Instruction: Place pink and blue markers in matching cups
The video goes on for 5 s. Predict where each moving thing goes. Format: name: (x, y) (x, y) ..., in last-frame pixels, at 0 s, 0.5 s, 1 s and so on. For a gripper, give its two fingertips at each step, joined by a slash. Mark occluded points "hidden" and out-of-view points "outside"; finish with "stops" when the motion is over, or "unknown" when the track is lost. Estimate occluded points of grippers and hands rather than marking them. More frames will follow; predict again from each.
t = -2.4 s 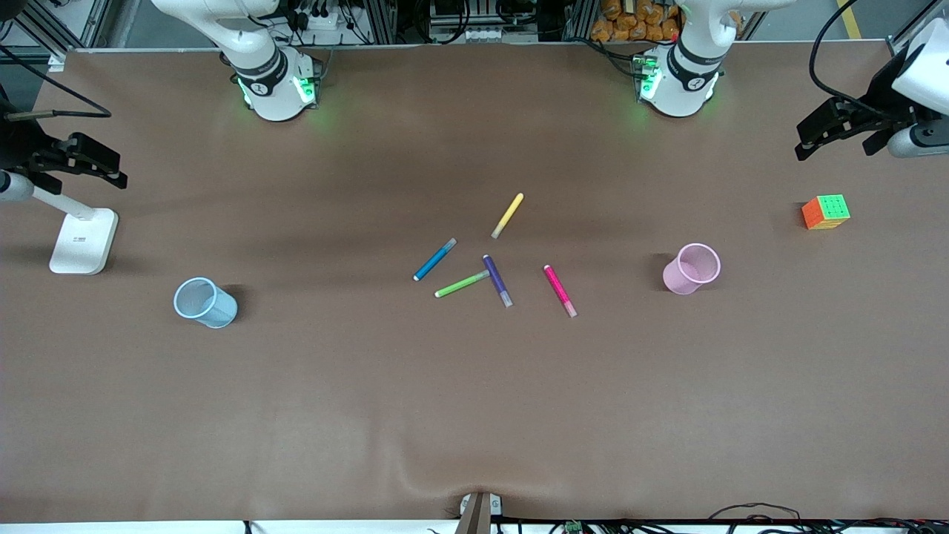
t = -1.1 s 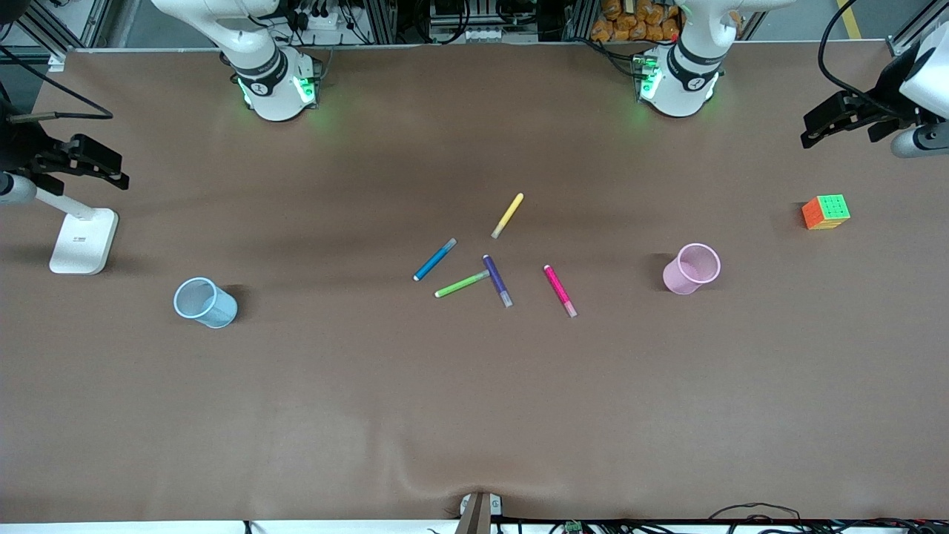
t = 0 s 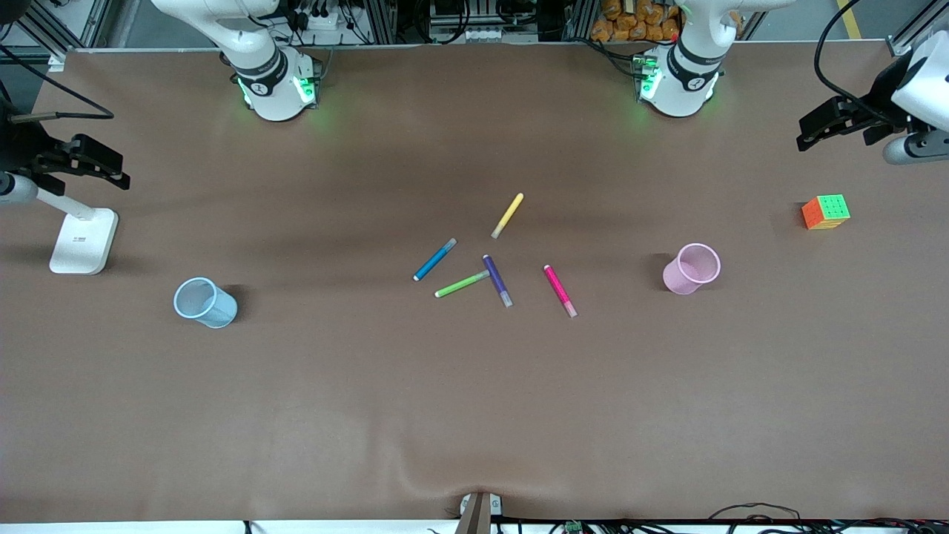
pink marker: (559, 291) (559, 291) (559, 291) (559, 291) (559, 291) (559, 291) (559, 291) (557, 292) (589, 287) (651, 276) (716, 266)
robot's left gripper: (802, 151)/(863, 145) (790, 161)/(850, 153) (753, 191)/(808, 182) (671, 247)/(717, 236) (612, 283)/(650, 265) (577, 309)/(607, 285) (553, 317)/(579, 293) (559, 312)/(571, 301) (580, 312)/(585, 308) (661, 302)/(666, 296) (731, 281)/(737, 276)
robot's right gripper: (67, 191)/(127, 184) (67, 191)/(127, 185) (68, 191)/(127, 185) (71, 194)/(130, 188) (78, 199)/(136, 193) (104, 224)/(157, 219) (118, 232)/(169, 228) (172, 228)/(218, 231) (231, 212)/(278, 224) (287, 207)/(330, 225) (365, 202)/(402, 224)

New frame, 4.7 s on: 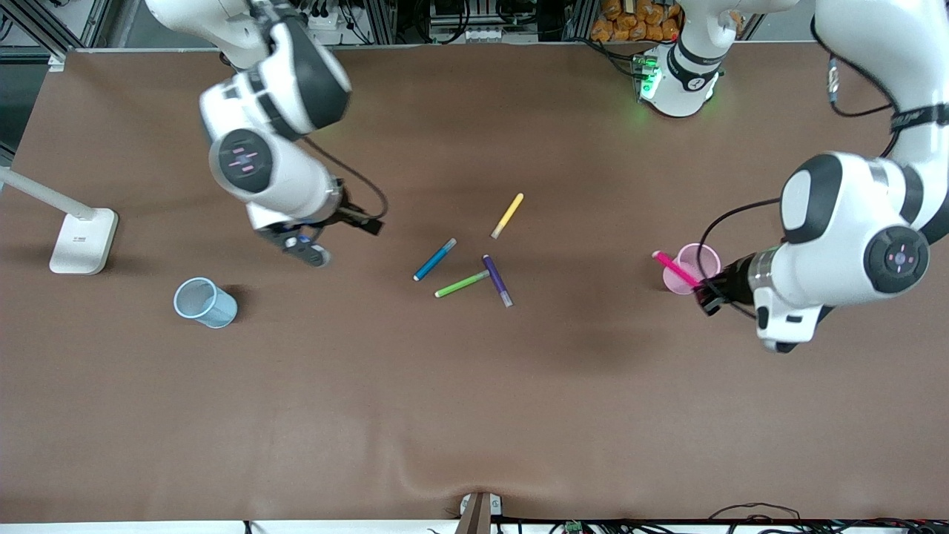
pink marker: (679, 271) (749, 261) (730, 273) (717, 273) (703, 273) stops
blue marker: (434, 260) (434, 260) (434, 260) (434, 260) (434, 260) (434, 260) (434, 260) (429, 261) (409, 262) hidden hidden
robot's left gripper: (695, 293)/(701, 288) (766, 280)/(772, 275) (747, 289)/(753, 285) (726, 281)/(732, 277) (716, 283)/(735, 272) (737, 284)/(776, 263) (756, 275)/(800, 251) (759, 246)/(809, 225) (765, 237)/(815, 216) (768, 234)/(820, 213) (760, 232)/(812, 212)
robot's right gripper: (331, 204)/(371, 225) (383, 202)/(417, 225) (412, 211)/(443, 235) (432, 218)/(460, 242) (435, 219)/(461, 242) (444, 229)/(460, 242) (453, 237)/(458, 240) (450, 237)/(454, 241) (432, 235)/(436, 239) (400, 229)/(405, 234) (353, 227)/(359, 232)

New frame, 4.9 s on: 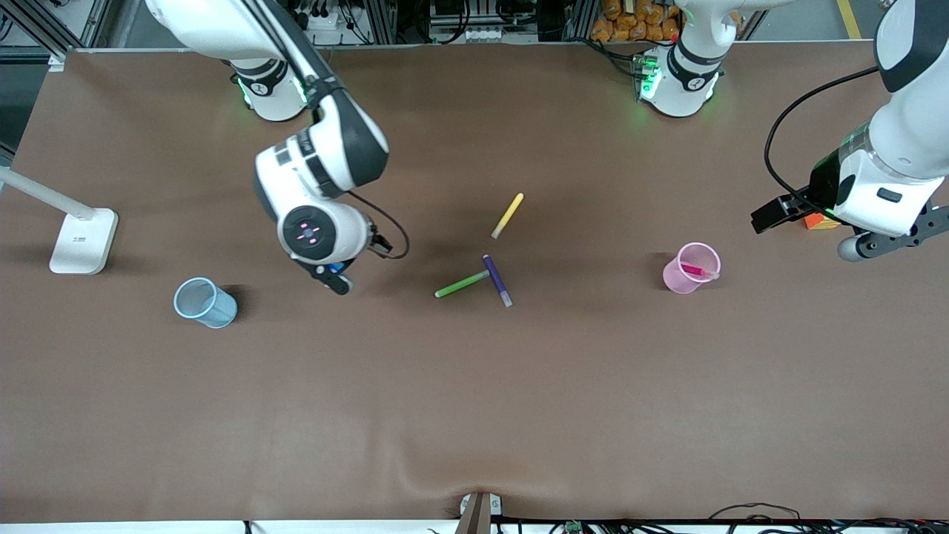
robot's left gripper: (759, 231)/(812, 211) (755, 241)/(808, 222) (748, 240)/(801, 221) (746, 239)/(799, 221) (745, 239)/(797, 221) (744, 239)/(796, 221) (746, 237)/(798, 219) (749, 233)/(801, 214) (764, 218)/(819, 200) (790, 198)/(851, 188) (788, 163)/(850, 157)
robot's right gripper: (365, 228)/(371, 232) (304, 229)/(310, 233) (241, 236)/(247, 240) (209, 241)/(215, 245) (200, 244)/(206, 248) (205, 245)/(211, 248) (199, 243)/(217, 255) (178, 237)/(211, 254) (161, 240)/(198, 254) (146, 233)/(187, 243) (129, 228)/(175, 237)

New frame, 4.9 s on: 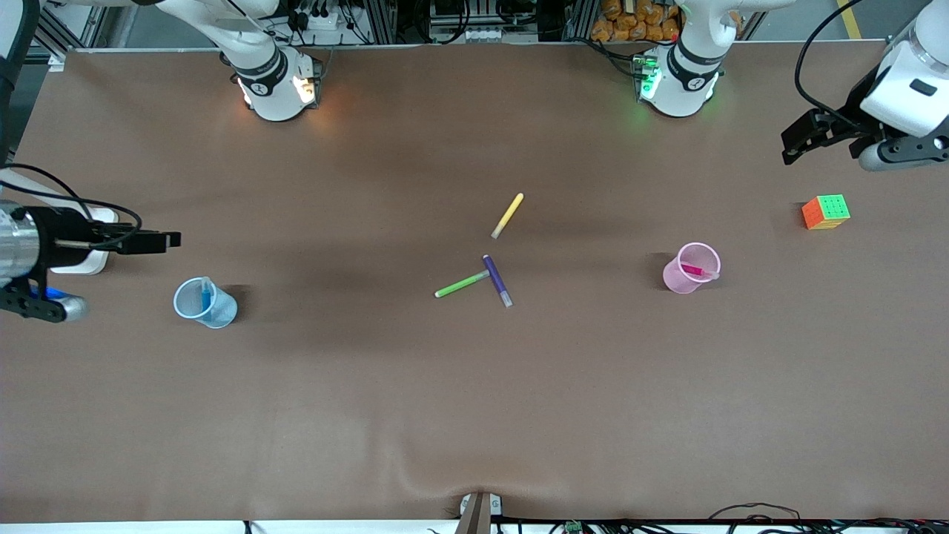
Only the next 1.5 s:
robot's right gripper: (134, 229)/(179, 238) (97, 222)/(147, 232) (106, 198)/(154, 207) (95, 187)/(147, 192)

